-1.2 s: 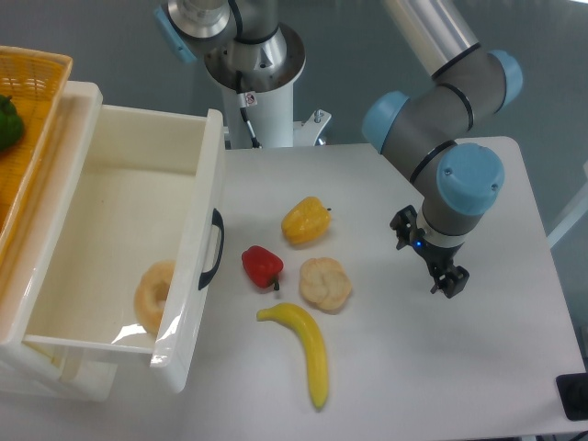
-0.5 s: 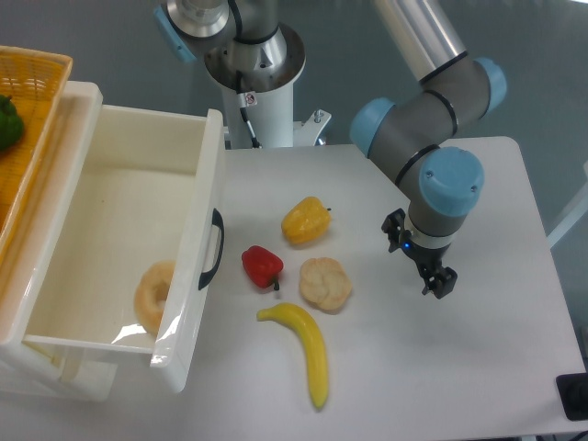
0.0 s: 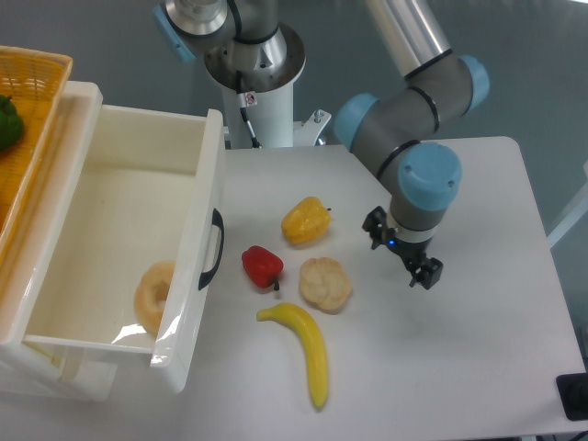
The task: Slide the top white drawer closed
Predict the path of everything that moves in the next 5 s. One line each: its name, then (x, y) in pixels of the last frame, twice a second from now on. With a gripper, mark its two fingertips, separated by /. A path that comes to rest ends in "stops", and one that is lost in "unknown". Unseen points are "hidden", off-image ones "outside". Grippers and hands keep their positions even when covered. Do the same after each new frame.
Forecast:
top white drawer: (129, 243) (129, 243) (129, 243) (129, 243) (129, 243) (125, 242) (115, 239) (104, 236) (91, 235) (76, 233) (62, 232)
tan donut: (158, 296) (158, 296) (158, 296) (158, 296) (158, 296) (154, 295) (141, 292) (128, 289) hidden hidden hidden
gripper: (412, 279)/(377, 245) (356, 292)/(313, 266) (294, 265)/(287, 261) (247, 269)/(243, 266) (244, 274)/(240, 272) (231, 264)/(227, 261) (218, 251)/(214, 248) (197, 242)/(192, 239) (180, 241)/(175, 238) (164, 242)/(159, 239) (138, 238)/(132, 235)

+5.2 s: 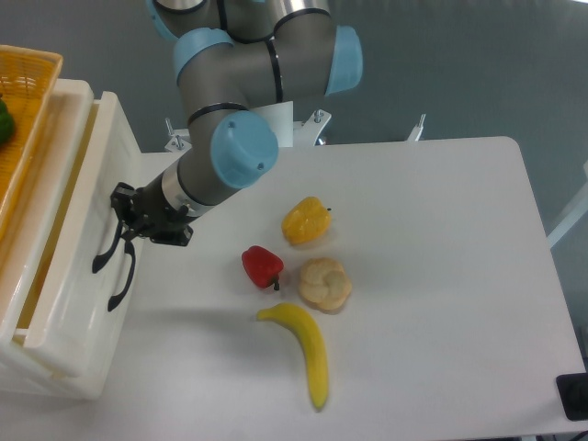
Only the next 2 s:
top white drawer: (55, 232) (46, 231) (40, 231) stops
gripper: (128, 236)/(123, 233) (114, 234)/(108, 231) (109, 234)/(103, 230) (144, 246)/(122, 232) (259, 275)/(206, 245)

